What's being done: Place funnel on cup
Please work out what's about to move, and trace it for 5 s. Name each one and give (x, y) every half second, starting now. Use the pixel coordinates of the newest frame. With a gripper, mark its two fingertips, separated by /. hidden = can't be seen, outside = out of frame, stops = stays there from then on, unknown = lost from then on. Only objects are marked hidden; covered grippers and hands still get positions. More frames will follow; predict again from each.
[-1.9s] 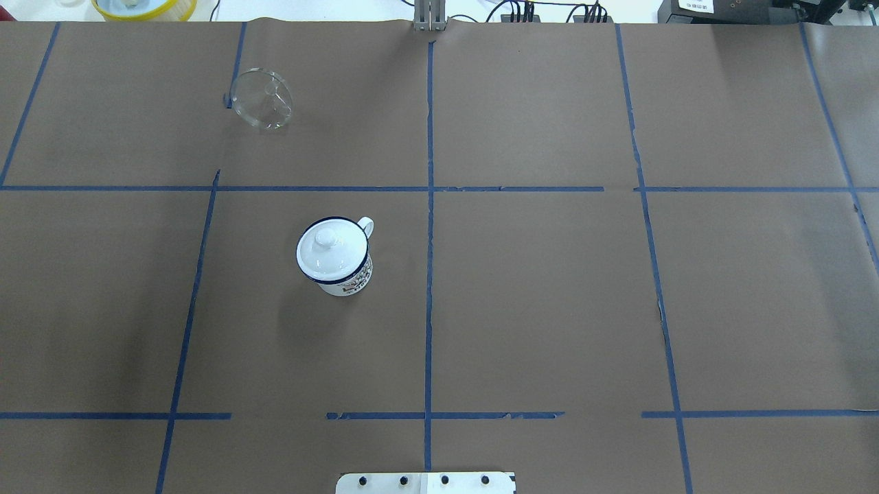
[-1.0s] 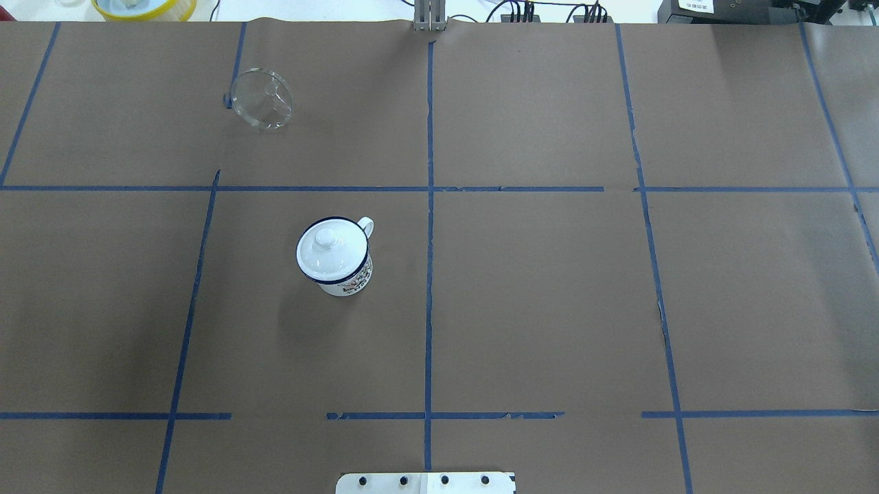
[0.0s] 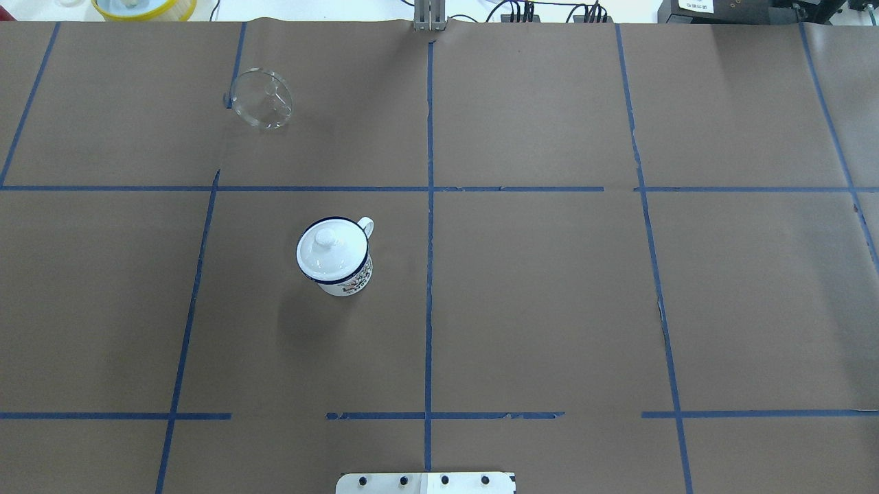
white mug lid: (332, 250) (332, 250) (332, 250) (332, 250) (332, 250) (332, 250) (330, 250) (328, 251) (326, 250) (283, 228) (239, 239)
robot's left gripper: outside (55, 85)/(109, 96) (226, 163)/(283, 160) (291, 219)/(349, 211) (296, 224)/(351, 218) (298, 230)/(352, 223) (301, 234)/(354, 228) (310, 236)/(340, 233) (311, 237)/(333, 234) (271, 204)/(295, 200) (217, 223)/(241, 221)

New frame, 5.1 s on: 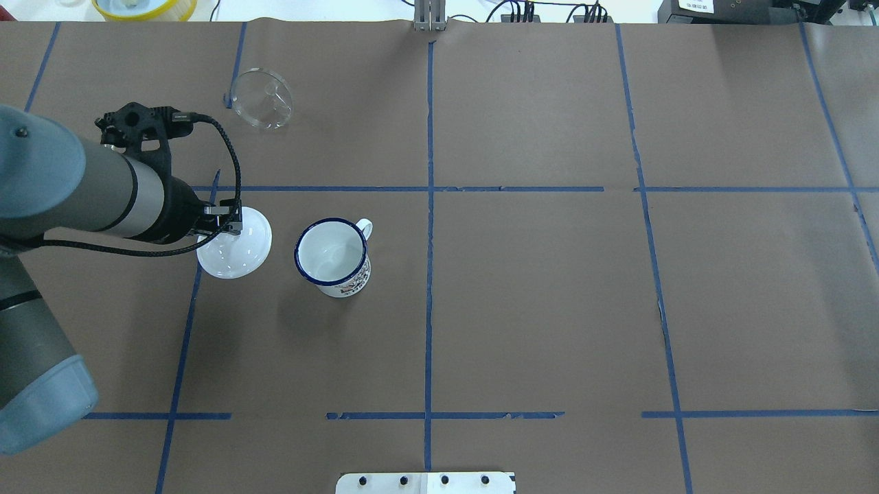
white mug lid: (233, 243) (242, 266) (251, 288) (257, 304) stops
robot's left gripper: (215, 229)/(238, 227) (224, 269)/(245, 266) (237, 292)/(257, 290) (237, 292)/(263, 289) (223, 252)/(279, 243) (229, 164)/(272, 129) (254, 122)/(271, 75) (249, 115)/(262, 71) (253, 98)/(261, 55) (259, 83)/(265, 51) (263, 77)/(267, 54)

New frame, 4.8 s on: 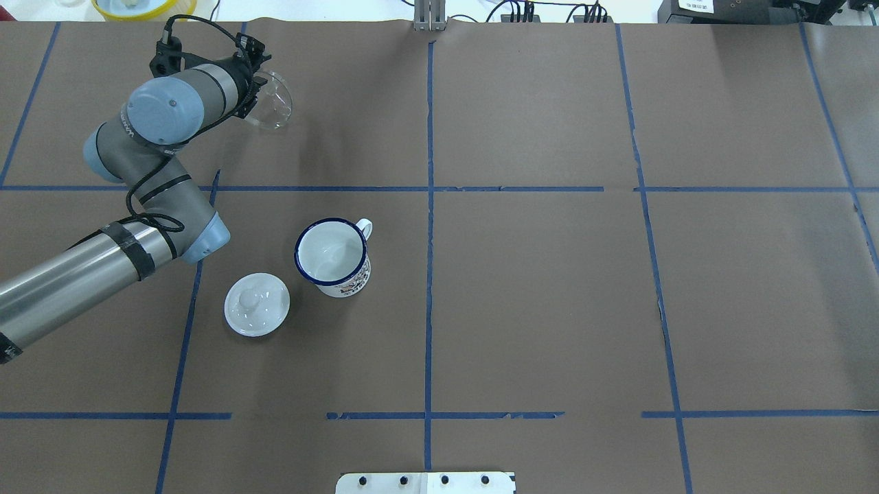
clear glass funnel: (262, 100) (264, 98) (268, 92) (278, 76) (281, 84) (281, 139) (296, 201) (312, 231) (320, 243) (326, 248) (330, 248)
robot's left gripper: (262, 78)/(265, 55) (265, 74)/(269, 54) (268, 69)/(270, 58) (280, 44)/(281, 42) (311, 47)/(312, 45) (312, 112)/(314, 111) (332, 196)/(334, 195) (343, 218)/(345, 218) (350, 235)/(352, 235) (351, 237)/(356, 236) (336, 235)/(369, 230)

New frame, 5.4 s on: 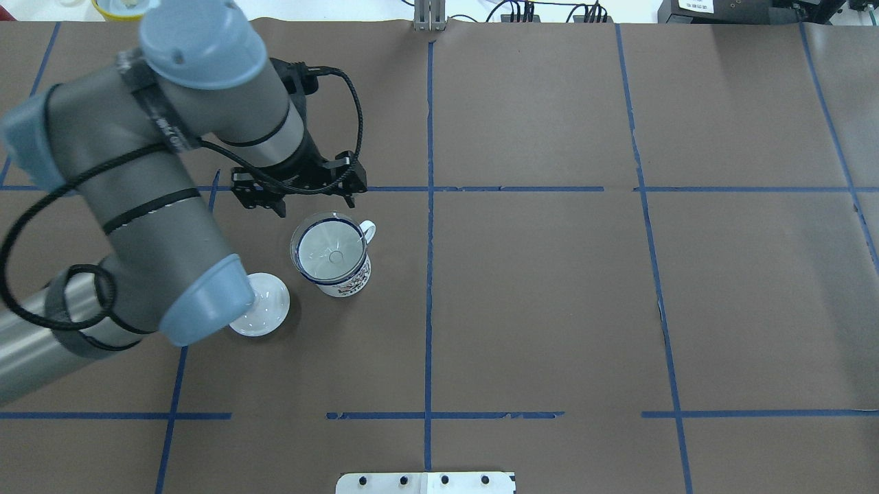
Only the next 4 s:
robot's left gripper: (286, 209)/(347, 201) (96, 106)/(161, 118) outside outside outside outside outside stops

